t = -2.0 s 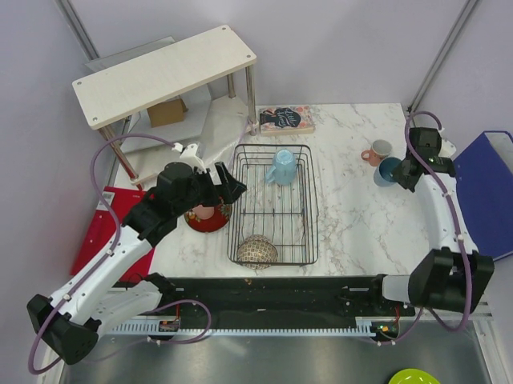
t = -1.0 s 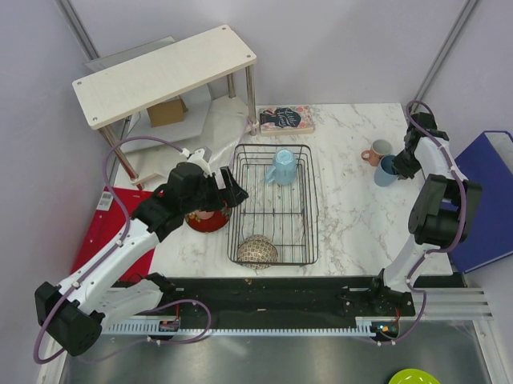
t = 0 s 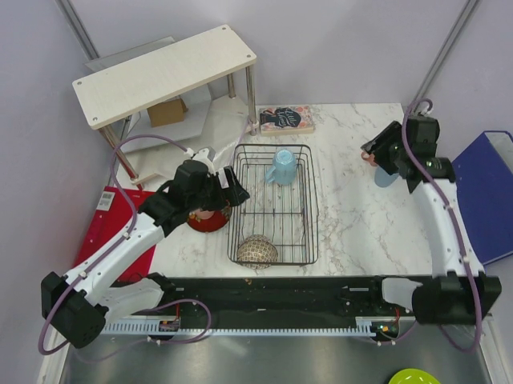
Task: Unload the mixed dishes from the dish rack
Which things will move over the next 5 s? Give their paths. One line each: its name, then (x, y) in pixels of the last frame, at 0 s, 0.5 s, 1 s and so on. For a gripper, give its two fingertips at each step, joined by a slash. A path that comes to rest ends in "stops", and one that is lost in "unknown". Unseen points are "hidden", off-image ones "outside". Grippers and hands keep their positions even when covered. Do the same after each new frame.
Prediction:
light blue mug: (282, 167) (282, 167) (282, 167) (282, 167) (282, 167) (282, 167) (282, 167) (281, 169) (277, 173) (280, 142) (290, 148)
robot's left gripper: (224, 200)/(248, 195) (250, 167)/(274, 172) (271, 152)/(290, 168) (264, 151)/(283, 166) (255, 160)/(271, 175) (260, 167)/(273, 180) (265, 174)/(274, 184) (269, 178)/(271, 181) (264, 185)/(266, 187) (269, 159)/(272, 161) (290, 173)/(291, 174)
robot's right gripper: (364, 147)/(376, 159) (341, 171)/(353, 176) (335, 183)/(346, 186) (335, 184)/(347, 187) (335, 188)/(347, 190) (334, 191)/(345, 194) (333, 192)/(345, 195) (333, 194)/(344, 197) (333, 194)/(344, 197) (334, 189)/(345, 193) (335, 186)/(345, 190)

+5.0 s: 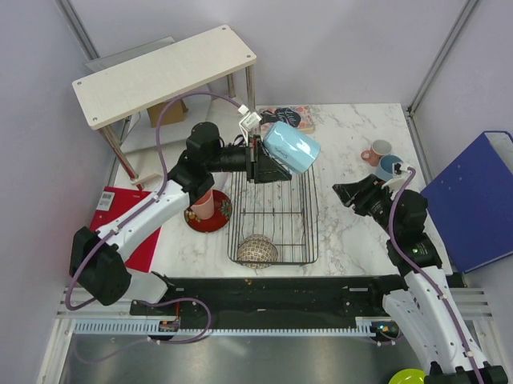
light blue mug: (291, 149) (294, 151) (301, 156) (313, 163) (316, 161) (318, 166) (320, 168) (329, 159) (341, 153) (346, 157) (350, 161)
robot's left gripper: (291, 174)/(291, 176) (297, 178)/(296, 177) (301, 185)/(300, 184) (315, 194)/(313, 193) (321, 190)/(319, 189) (323, 198)/(322, 199) (310, 190)/(308, 191) (290, 177)/(294, 174) (267, 169)/(275, 164) (253, 171)/(261, 164) (237, 179)/(251, 171)
robot's right gripper: (335, 185)/(345, 190) (333, 180)/(339, 178) (332, 171)/(336, 167) (323, 163)/(325, 161) (323, 158)/(324, 157) (330, 163)/(331, 163) (331, 168)/(332, 168) (342, 157)/(343, 156) (361, 150)/(363, 150) (373, 157)/(375, 159) (372, 160)/(374, 161)

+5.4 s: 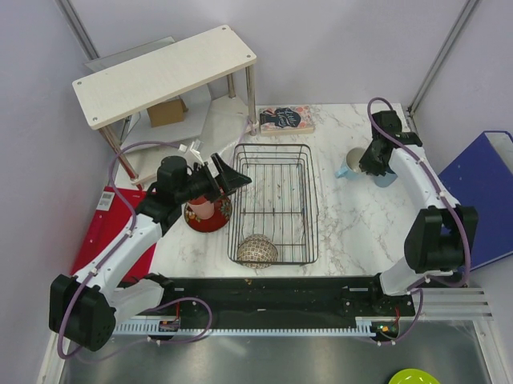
light blue mug: (354, 164) (353, 176) stops
robot's left gripper: (236, 189)/(250, 180) (235, 195)/(249, 186) (234, 196)/(249, 188) (234, 197)/(250, 189) (234, 198)/(253, 193) (246, 207)/(269, 222) (247, 200)/(260, 221) (258, 228)/(261, 248) (262, 235)/(263, 245) (263, 233)/(264, 237) (260, 228)/(260, 231)
robot's right gripper: (366, 171)/(368, 172) (365, 184)/(366, 185) (363, 178)/(370, 182) (363, 161)/(374, 168) (334, 171)/(347, 174) (323, 196)/(335, 195) (321, 196)/(333, 195) (321, 196)/(332, 195) (319, 196)/(330, 196) stops

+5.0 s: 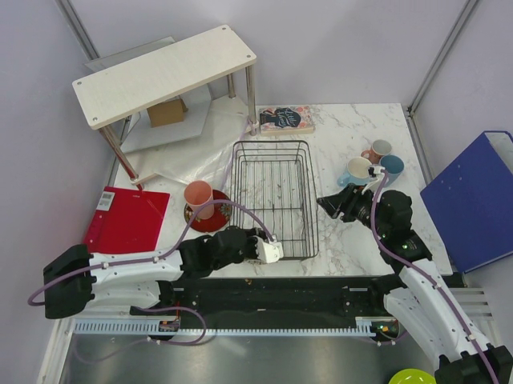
brown patterned bowl: (256, 247) (258, 241) (268, 228) (287, 204) (302, 192) (305, 193) (308, 189) (308, 173) (335, 173) (362, 187) (362, 201)
robot's left gripper: (261, 229)/(261, 231) (254, 224)/(254, 225) (260, 216)/(260, 217) (280, 173)/(281, 174) (283, 180)/(283, 181) (289, 190)/(290, 191) (295, 178)/(296, 179) (276, 170)/(295, 176) (219, 167)/(249, 169) (218, 187)/(246, 188) (217, 195)/(245, 196)
robot's right gripper: (318, 199)/(329, 199) (318, 200)/(329, 199) (318, 200)/(329, 200) (323, 184)/(335, 184) (338, 179)/(352, 181) (336, 174)/(350, 175) (319, 185)/(329, 186) (317, 178)/(318, 178) (356, 169)/(357, 170) (386, 208)/(387, 209) (375, 224)/(376, 224)

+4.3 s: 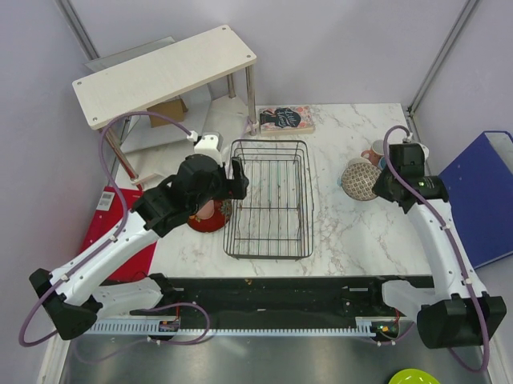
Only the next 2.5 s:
brown patterned bowl: (362, 181) (362, 195) (362, 209) stops
robot's left gripper: (218, 179)/(247, 180) (218, 191)/(246, 192) (218, 196)/(245, 197) (220, 199)/(247, 200) stops
robot's right gripper: (378, 190)/(380, 191) (378, 224)/(379, 225) (373, 223)/(374, 224) (370, 218)/(376, 223) (368, 213)/(376, 220) (355, 182)/(365, 188)

